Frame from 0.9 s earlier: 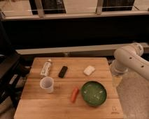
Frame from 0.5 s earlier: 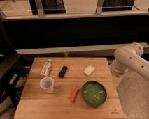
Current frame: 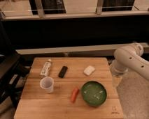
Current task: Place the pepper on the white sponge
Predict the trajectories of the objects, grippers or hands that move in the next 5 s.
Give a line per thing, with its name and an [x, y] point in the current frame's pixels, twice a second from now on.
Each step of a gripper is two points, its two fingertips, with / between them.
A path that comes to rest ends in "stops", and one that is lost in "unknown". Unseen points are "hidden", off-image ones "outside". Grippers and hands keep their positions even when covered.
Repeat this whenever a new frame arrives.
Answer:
robot's right gripper: [115, 86]/[110, 69] [115, 86]/[110, 69] [115, 86]/[110, 69] [110, 87]/[105, 70] [108, 88]/[102, 71] [106, 88]/[98, 72] [103, 89]/[94, 73] [99, 90]/[89, 75] [96, 91]/[87, 76] [91, 89]/[79, 76] [78, 90]/[64, 79]

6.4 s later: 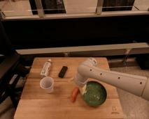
robot's right gripper: [82, 93]/[70, 82] [77, 93]/[64, 82] [76, 93]/[63, 83] [79, 94]/[66, 84] [79, 94]/[66, 84] [77, 93]/[64, 83] [76, 94]/[64, 84] [77, 95]/[65, 86] [78, 96]/[66, 87] stops

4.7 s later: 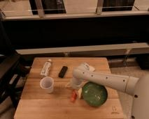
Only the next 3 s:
red pepper: [75, 95] [75, 95] [75, 95] [74, 92] [73, 89] [72, 86] [72, 83]
robot's right gripper: [79, 97]/[67, 87] [79, 97]/[67, 87] [77, 96]/[69, 89] [74, 92]/[72, 91] [73, 91]/[72, 90] [73, 86]/[72, 85] [73, 83]/[71, 82]

